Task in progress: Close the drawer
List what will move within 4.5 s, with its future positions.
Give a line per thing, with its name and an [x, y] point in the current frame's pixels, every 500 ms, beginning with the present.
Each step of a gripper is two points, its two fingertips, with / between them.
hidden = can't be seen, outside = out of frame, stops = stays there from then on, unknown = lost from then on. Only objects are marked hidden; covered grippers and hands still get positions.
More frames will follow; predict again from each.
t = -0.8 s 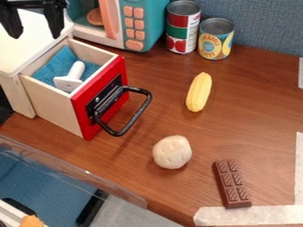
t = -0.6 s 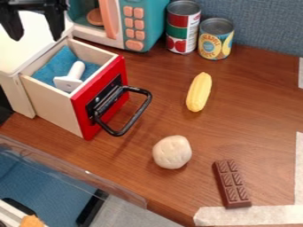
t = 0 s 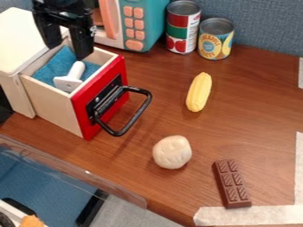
red-fronted wooden drawer: [80, 89] [80, 89] [80, 89] [80, 89] [77, 87] [74, 86] [59, 79] [42, 72] [37, 69] [36, 68]
white plastic peg: [70, 78] [70, 78] [70, 78] [70, 78] [68, 77] [65, 76] [47, 69] hidden hidden hidden
blue sponge: [65, 71] [65, 71] [65, 71] [65, 71] [62, 70] [59, 69] [42, 62] hidden hidden hidden
black robot gripper: [53, 48]/[83, 59] [89, 59]/[101, 79] [121, 77]/[122, 101] [141, 95]/[137, 121] [144, 107]/[139, 131] [145, 116]/[138, 140] [126, 109]/[120, 130] [104, 99]/[100, 119] [99, 94]/[96, 113] [103, 102]/[100, 122]

